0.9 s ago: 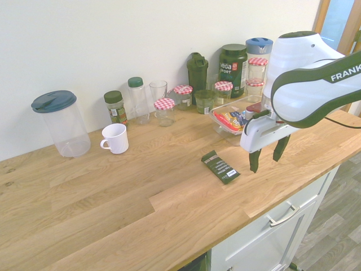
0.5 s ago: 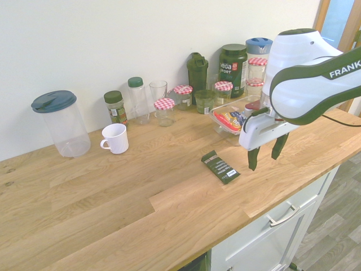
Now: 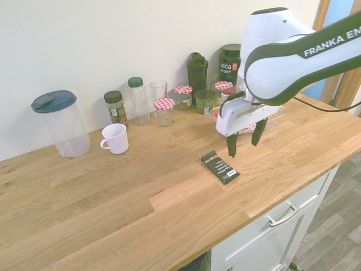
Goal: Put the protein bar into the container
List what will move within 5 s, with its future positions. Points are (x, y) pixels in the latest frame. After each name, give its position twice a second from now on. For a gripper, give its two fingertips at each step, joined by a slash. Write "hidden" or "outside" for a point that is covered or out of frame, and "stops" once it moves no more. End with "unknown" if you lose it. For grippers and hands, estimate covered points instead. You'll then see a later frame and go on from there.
dark green protein bar: (221, 167) (221, 167) (221, 167) (221, 167) (221, 167) (221, 167) (227, 159) (246, 138) (269, 115) (277, 105) (275, 105)
robot gripper: (232, 156)/(254, 145) (205, 163)/(227, 151) (203, 169)/(225, 157) (204, 170)/(225, 159) (205, 170)/(225, 159) (208, 167)/(222, 159) (214, 158)/(226, 151) (233, 137)/(245, 131) (256, 113)/(267, 108) (264, 103)/(275, 99) (263, 104)/(273, 100)

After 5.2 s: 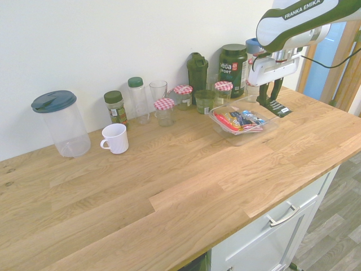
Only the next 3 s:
dark green protein bar: (274, 106) (271, 107) (269, 109) (266, 110) (264, 112) (261, 114) (260, 115)
robot gripper: (262, 104)/(272, 100) (259, 106)/(270, 102) (258, 108)/(268, 104) (255, 110)/(265, 106) (254, 112)/(263, 109) (252, 114)/(262, 111) (251, 116)/(261, 112)

